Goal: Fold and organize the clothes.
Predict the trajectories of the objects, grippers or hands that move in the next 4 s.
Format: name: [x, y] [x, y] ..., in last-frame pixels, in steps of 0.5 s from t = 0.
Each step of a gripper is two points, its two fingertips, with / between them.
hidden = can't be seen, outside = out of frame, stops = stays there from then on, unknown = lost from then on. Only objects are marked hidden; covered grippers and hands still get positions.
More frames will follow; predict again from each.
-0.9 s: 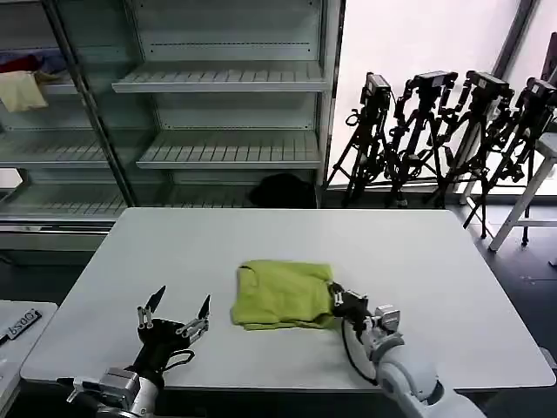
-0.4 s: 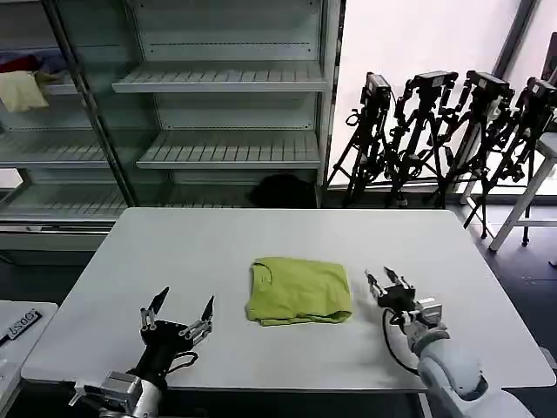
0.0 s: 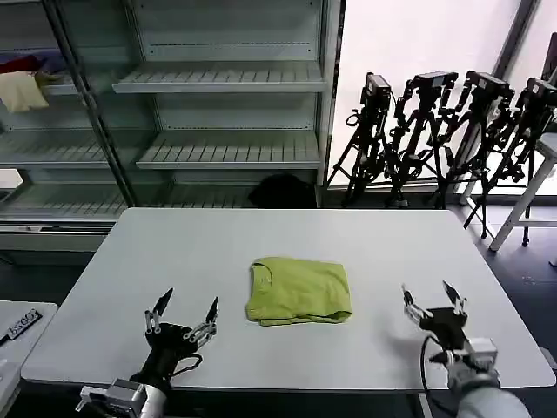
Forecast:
robot's left gripper: [174, 288]/[212, 295] [172, 292]/[210, 298] [168, 304]/[206, 309] [167, 307]/[206, 311] [165, 309]/[205, 313] [166, 309]/[205, 313] [161, 311]/[201, 315] [154, 311]/[193, 314] [152, 312]/[192, 315]
robot's right gripper: [402, 275]/[435, 270] [423, 320]/[467, 319] [410, 338]/[456, 338] [405, 346]/[451, 347] [402, 346]/[448, 347] [404, 347]/[450, 350] [402, 350]/[447, 352] [400, 351]/[445, 353] [398, 351]/[443, 351]

